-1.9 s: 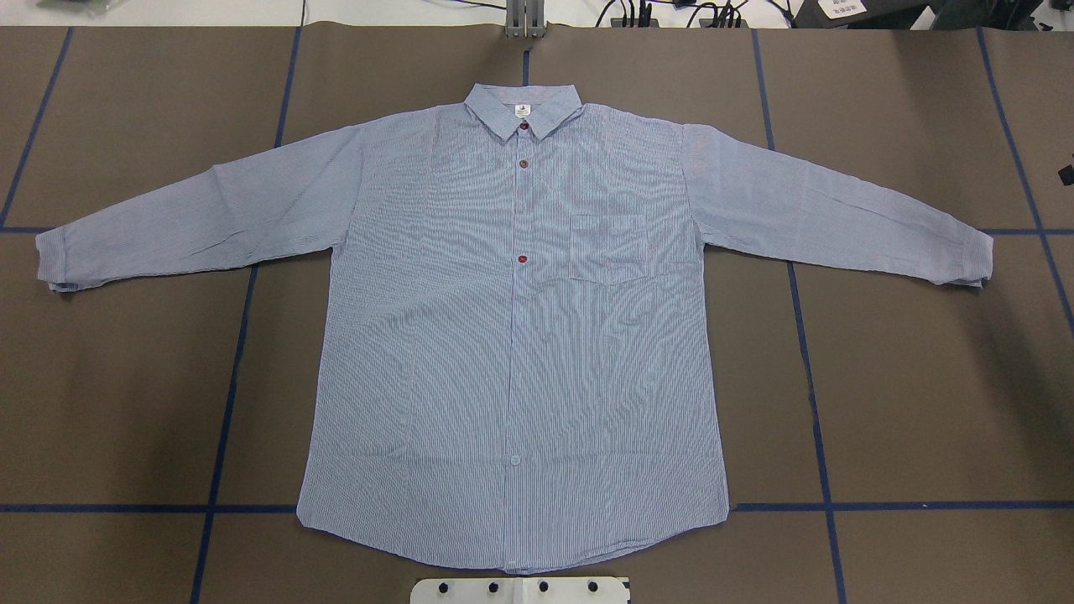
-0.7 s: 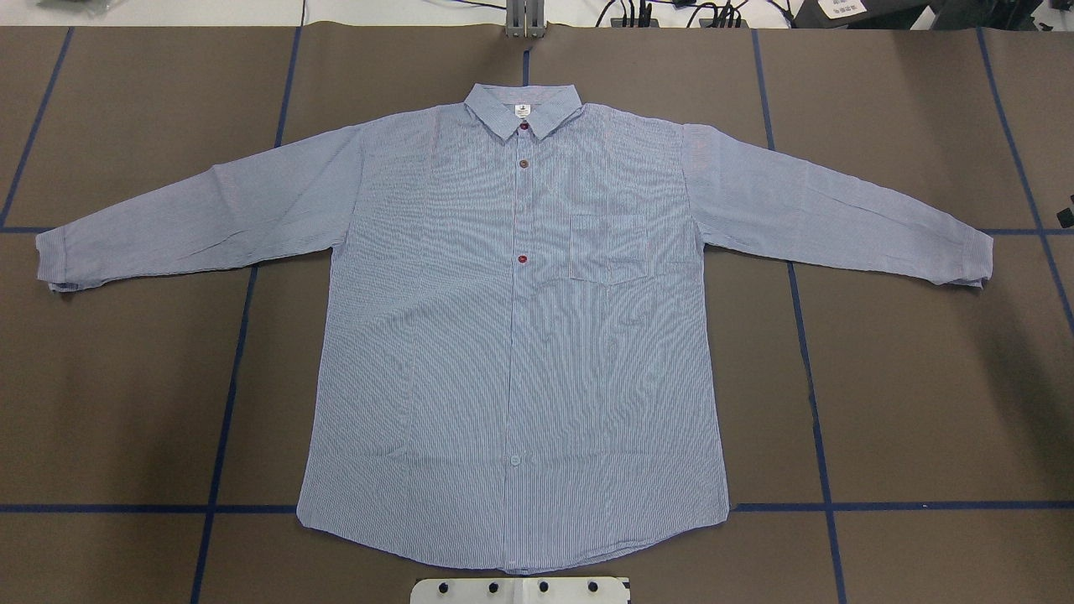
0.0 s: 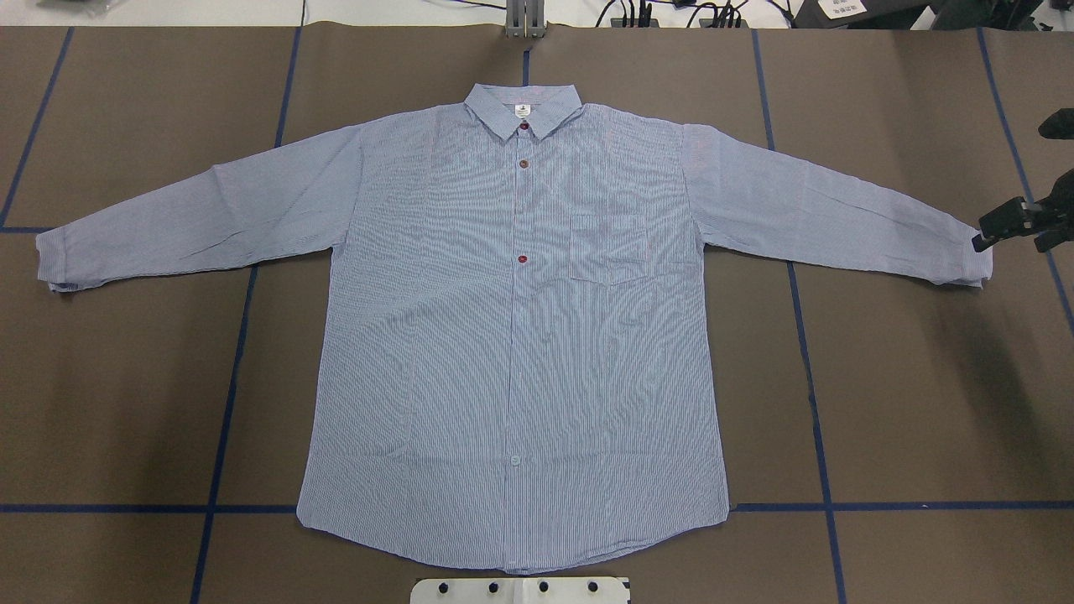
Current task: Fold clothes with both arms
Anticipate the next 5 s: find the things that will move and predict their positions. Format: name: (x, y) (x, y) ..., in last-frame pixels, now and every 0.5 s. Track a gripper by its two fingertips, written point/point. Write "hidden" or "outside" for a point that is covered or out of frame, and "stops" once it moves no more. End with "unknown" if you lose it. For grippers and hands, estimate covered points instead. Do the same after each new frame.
light blue striped shirt: (515, 319) (515, 319) (515, 319) (515, 319) (515, 319) (514, 319) (504, 320) (491, 321) (470, 324) stops
robot's right gripper: (977, 247)/(1034, 247) (950, 246)/(1001, 260) (952, 248)/(1000, 267) (957, 255)/(1001, 273) (963, 266)/(996, 280) (975, 273)/(976, 273) (933, 229)/(933, 229) (761, 147)/(762, 147) (553, 132)/(554, 133) (445, 136)/(446, 137) (409, 158)/(410, 159)

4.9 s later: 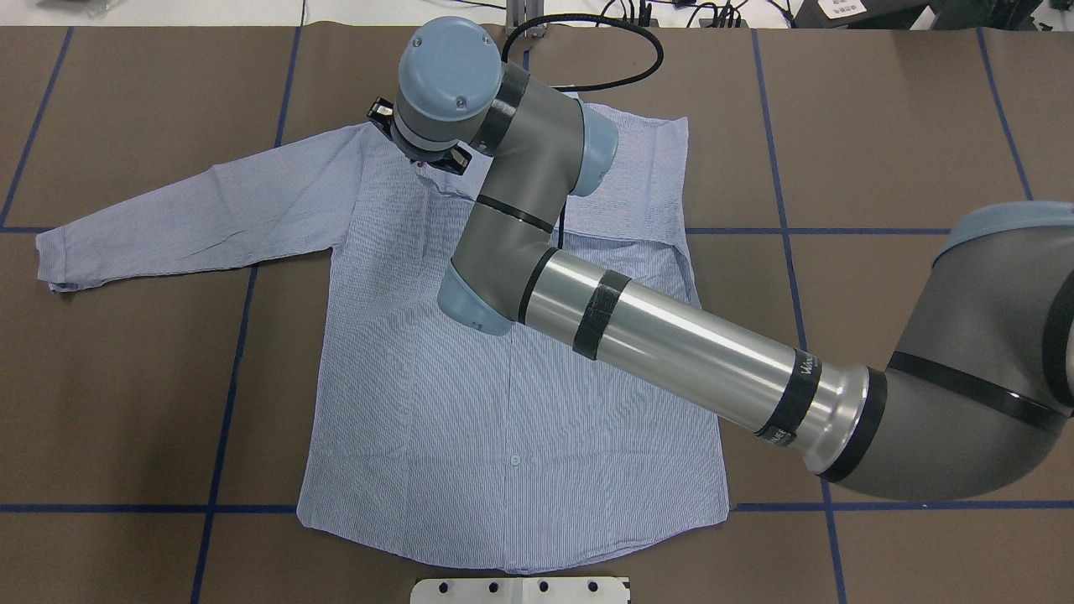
light blue striped shirt: (467, 325) (467, 325) (467, 325) (467, 325) (467, 325) (467, 325) (467, 325) (467, 325) (483, 329) (503, 332) (515, 335)
robot's left gripper: outside outside outside outside (16, 248)/(59, 236) (31, 261)/(64, 252) (38, 271)/(64, 264) (54, 267)/(57, 267) (137, 171)/(138, 171) (367, 137)/(368, 137) (558, 159)/(559, 158)
robot's right gripper: (414, 153)/(415, 154) (381, 164)/(412, 181) (383, 143)/(440, 182) (503, 152)/(556, 193) (561, 143)/(613, 185) (565, 135)/(617, 177) (565, 132)/(617, 174) (566, 129)/(619, 172) (594, 104)/(646, 149) (731, 64)/(785, 104) (840, 72)/(897, 105)

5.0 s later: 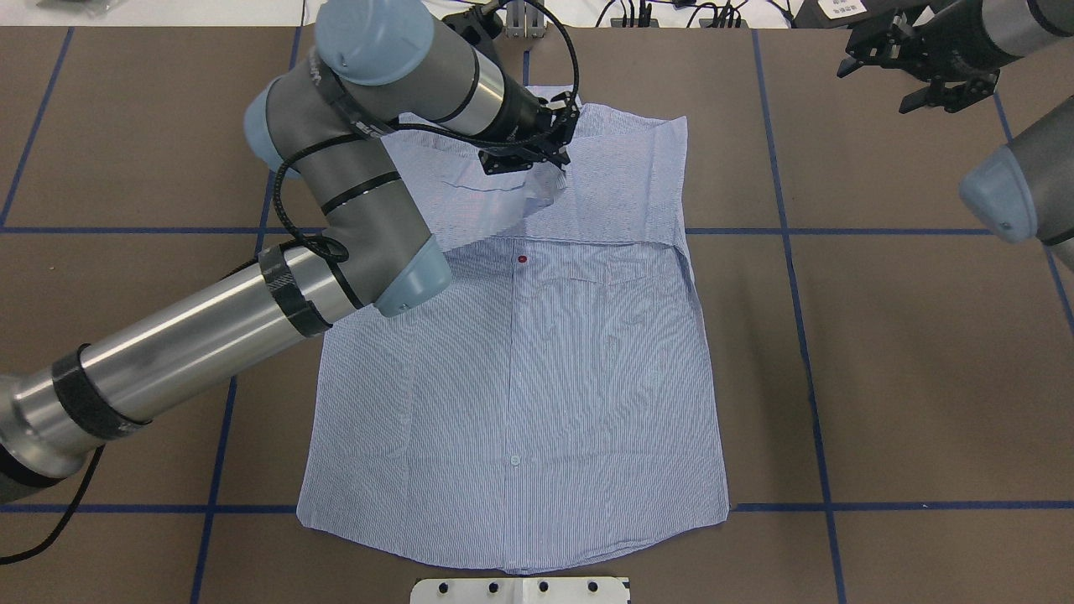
robot's left gripper: (561, 159)/(561, 159) (605, 194)/(606, 194) (609, 209)/(631, 197) (568, 226)/(626, 190) (478, 259)/(532, 228) (456, 255)/(508, 226) (450, 257)/(502, 228) (449, 257)/(501, 228) (449, 258)/(501, 229) (433, 264)/(485, 236) (341, 313)/(393, 285)
robot's right gripper: (841, 72)/(898, 105) (846, 74)/(903, 106) (849, 80)/(906, 112) (756, 142)/(810, 180) (665, 322)/(717, 365) (661, 448)/(711, 494) (680, 479)/(725, 522) (692, 484)/(731, 522) (705, 492)/(726, 512) (715, 503)/(716, 503) (724, 501)/(725, 502)

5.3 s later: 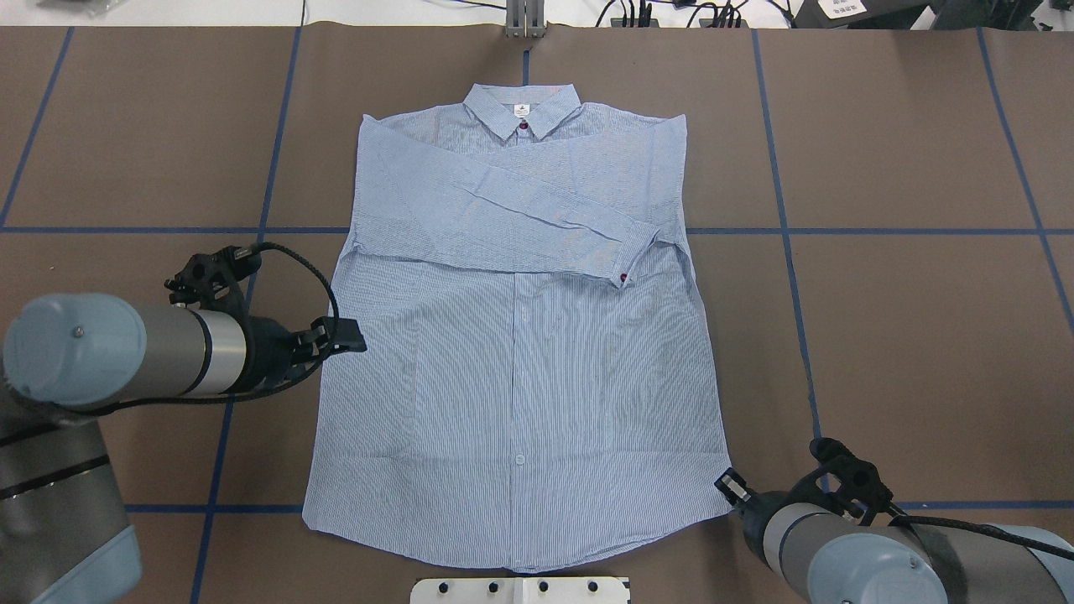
light blue striped shirt: (520, 337) (520, 337) (520, 337) (520, 337) (520, 337) (520, 337) (520, 337) (520, 337) (519, 345) (520, 330) (521, 269)
robot's left gripper: (309, 368)/(363, 344) (297, 440)/(349, 418) (307, 501)/(353, 482) (298, 513)/(341, 495) (304, 525)/(341, 509) (319, 517)/(323, 515) (309, 518)/(313, 516) (315, 517)/(316, 517) (298, 522)/(299, 521) (318, 432)/(318, 432) (324, 295)/(325, 294)
robot's right gripper: (737, 500)/(738, 501) (741, 500)/(742, 501) (741, 501)/(742, 501) (740, 501)/(741, 502) (740, 501)/(741, 502) (740, 501)/(741, 502) (740, 502)/(740, 503) (738, 501)/(739, 502) (747, 503)/(748, 504) (746, 425)/(746, 426) (749, 299)/(750, 300)

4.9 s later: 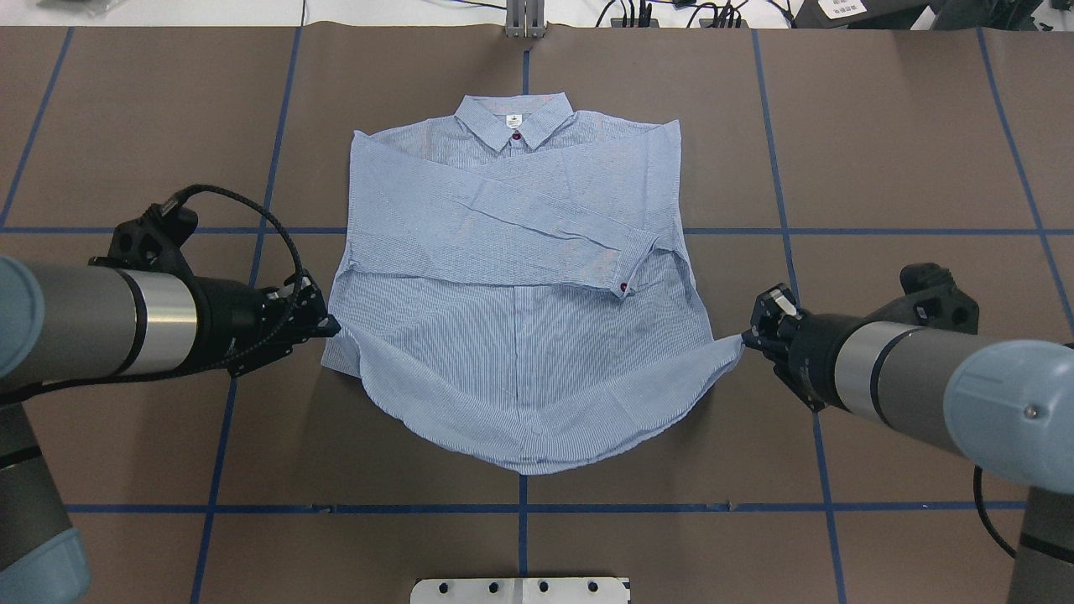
light blue striped shirt: (522, 282) (518, 237) (516, 229) (518, 226) (520, 222) (519, 219) stops
robot's left gripper: (332, 322)/(333, 322) (294, 247)/(294, 246) (290, 228)/(290, 227) (327, 186)/(327, 186) (343, 149)/(343, 149) (356, 132)/(356, 132) (345, 131)/(348, 128) (323, 136)/(359, 108) (314, 135)/(356, 100) stops
robot's right gripper: (748, 332)/(749, 333) (746, 222)/(746, 223) (730, 174)/(731, 175) (726, 160)/(726, 161) (709, 144)/(709, 145) (700, 139)/(700, 140) (687, 126)/(690, 136) (682, 87)/(697, 138) (672, 140)/(692, 197) (679, 226)/(703, 280) (686, 264)/(713, 316)

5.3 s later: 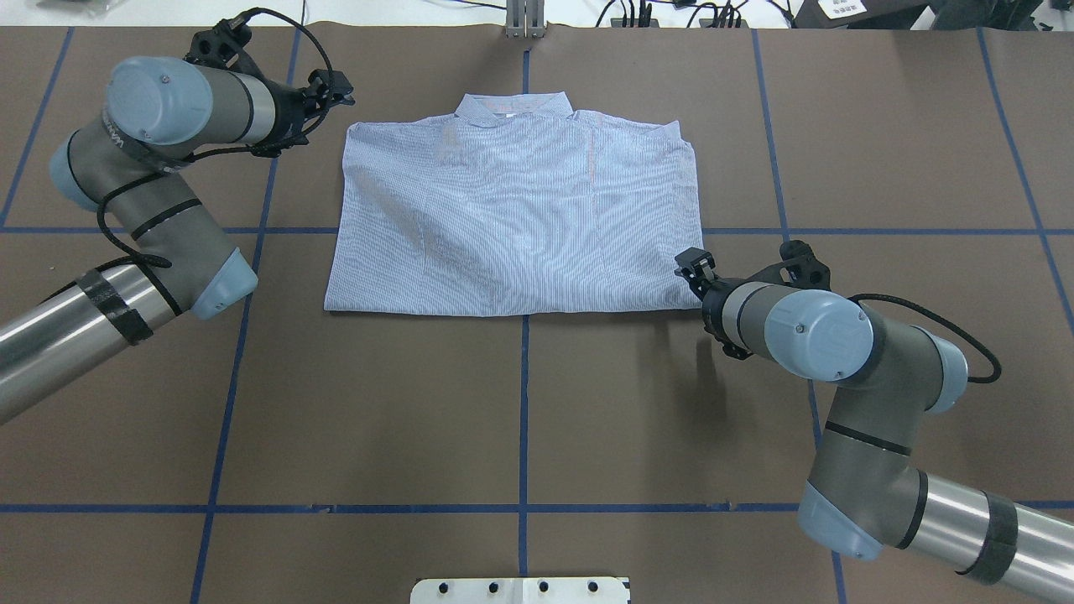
light blue striped shirt: (519, 213) (519, 213) (519, 213) (521, 216) (542, 256) (575, 324) (598, 386) (596, 393) stops
robot's left gripper: (308, 136)/(351, 100) (308, 137)/(351, 101) (308, 137)/(351, 102) (308, 137)/(351, 102) (310, 137)/(353, 101) (314, 154)/(357, 117) (329, 236)/(370, 196) (356, 331)/(395, 289) (365, 370)/(403, 332) (373, 370)/(401, 342) (377, 350)/(378, 349)
robot's right gripper: (682, 271)/(709, 323) (684, 276)/(708, 319) (690, 283)/(700, 304) (697, 287)/(697, 288) (699, 339)/(700, 339) (707, 484)/(708, 485) (717, 566)/(732, 579) (675, 442)/(726, 500) (657, 324)/(709, 379) (659, 309)/(710, 361) (661, 310)/(711, 362)

